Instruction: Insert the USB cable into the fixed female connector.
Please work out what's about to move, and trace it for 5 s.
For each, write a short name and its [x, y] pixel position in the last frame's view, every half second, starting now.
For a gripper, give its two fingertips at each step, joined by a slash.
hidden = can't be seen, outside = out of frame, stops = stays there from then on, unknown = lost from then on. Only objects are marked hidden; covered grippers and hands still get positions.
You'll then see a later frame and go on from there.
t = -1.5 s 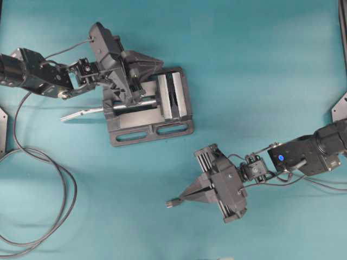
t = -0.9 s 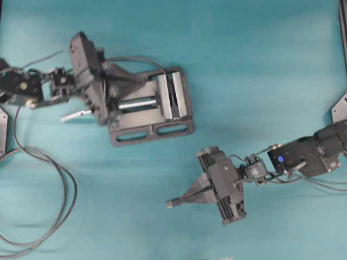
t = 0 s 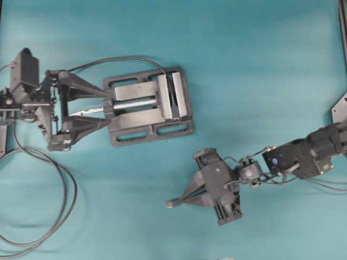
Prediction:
black USB cable plug: [173, 203] [173, 201] [173, 199] [172, 197] [171, 202] [169, 206] [168, 207] [167, 193] [170, 167] [181, 148] [186, 143]
robot's left gripper: [110, 91]/[114, 126] [79, 99]/[82, 133] [57, 100]/[57, 135] [55, 103]/[56, 137] [54, 104]/[56, 138] [51, 108]/[53, 140] [46, 113]/[50, 141] stops
robot's right gripper: [182, 207]/[179, 198] [179, 210]/[171, 188] [181, 211]/[174, 189] [187, 212]/[183, 199] [187, 214]/[183, 204] [185, 224]/[181, 215] [176, 215]/[173, 206] [173, 195]/[172, 186] [173, 167]/[176, 158] [184, 149]/[192, 142] [186, 150]/[194, 146]

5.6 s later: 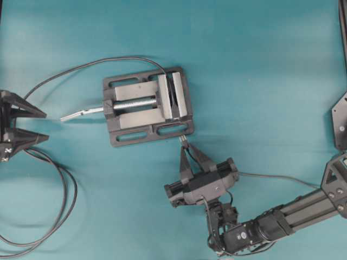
black USB cable plug: [184, 142] [177, 139] [177, 136] [177, 130] [178, 127] [178, 125] [178, 124] stops
robot's right gripper: [184, 147]/[193, 143] [177, 143]/[186, 141] [176, 139]/[185, 137] [176, 134]/[186, 132] [177, 131]/[186, 129] [177, 129]/[186, 127] [176, 127]/[186, 125] [175, 125]/[185, 124] [174, 120]/[184, 119] [171, 113]/[181, 112] [171, 113]/[180, 111]

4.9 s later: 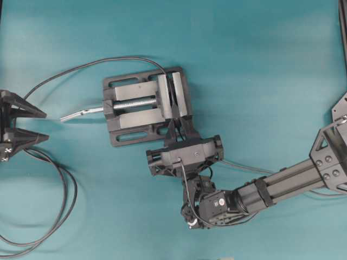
robot's right gripper: [171, 113]/[180, 111] [168, 115]/[178, 112] [166, 116]/[176, 113] [161, 117]/[180, 112] [159, 132]/[178, 127] [167, 139]/[185, 134] [187, 130]/[204, 123] [208, 114]/[223, 102] [235, 101]/[243, 83] [274, 94]/[279, 76] [295, 79]/[301, 62]

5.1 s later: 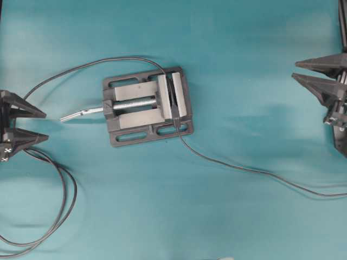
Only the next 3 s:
robot's right gripper: [300, 74]/[306, 57] [299, 83]/[304, 67] [293, 103]/[295, 87] [292, 124]/[291, 107] [292, 130]/[290, 113] [293, 134]/[291, 117] [294, 136]/[291, 119]

